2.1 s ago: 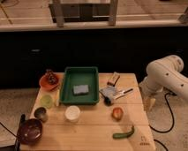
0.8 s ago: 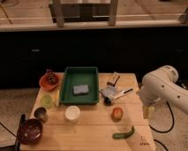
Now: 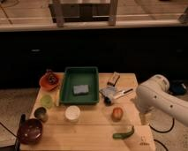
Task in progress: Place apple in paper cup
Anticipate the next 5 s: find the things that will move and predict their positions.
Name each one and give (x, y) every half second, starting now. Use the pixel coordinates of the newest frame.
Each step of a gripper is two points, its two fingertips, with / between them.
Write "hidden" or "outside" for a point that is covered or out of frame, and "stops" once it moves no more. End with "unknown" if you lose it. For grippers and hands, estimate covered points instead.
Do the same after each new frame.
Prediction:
robot's right gripper: (144, 125)/(132, 103) (143, 126)/(129, 106) (142, 127)/(126, 108) (141, 127)/(124, 109) (140, 127)/(121, 111) (137, 126)/(118, 112) (134, 126)/(115, 113) (132, 125)/(112, 113) (130, 125)/(111, 114) (129, 124)/(110, 114) (129, 124)/(109, 114)

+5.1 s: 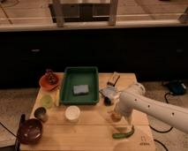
robot's right gripper: (129, 124)/(109, 114) (129, 123)/(109, 114) (129, 123)/(109, 115) (129, 122)/(110, 115) (130, 122)/(110, 115) (130, 122)/(111, 115) (131, 123)/(111, 115) (131, 123)/(112, 115) stops

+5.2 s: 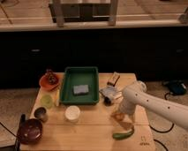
red apple: (120, 114) (120, 115) (121, 115) (122, 115) (123, 115) (125, 116) (126, 117) (128, 118) (130, 116) (127, 114) (123, 113)
robot's right gripper: (133, 123)/(113, 116) (133, 124)/(114, 116) (134, 124)/(114, 116) (135, 124)/(115, 116) (135, 125)/(116, 117) (135, 125)/(118, 118) (134, 125)/(121, 120) (130, 122)/(128, 121) (130, 121)/(128, 121) (126, 120)/(124, 119) (122, 118)/(121, 118)

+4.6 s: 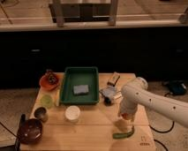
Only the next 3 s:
red apple: (126, 114) (122, 112) (119, 111) (113, 110) (105, 109) (100, 107) (95, 106)
robot's right gripper: (126, 120)/(124, 119) (121, 118)/(119, 117) (117, 117)/(116, 116) (112, 116)/(110, 115) (104, 115)/(103, 115) (100, 114)/(99, 114) (94, 112)/(92, 112)

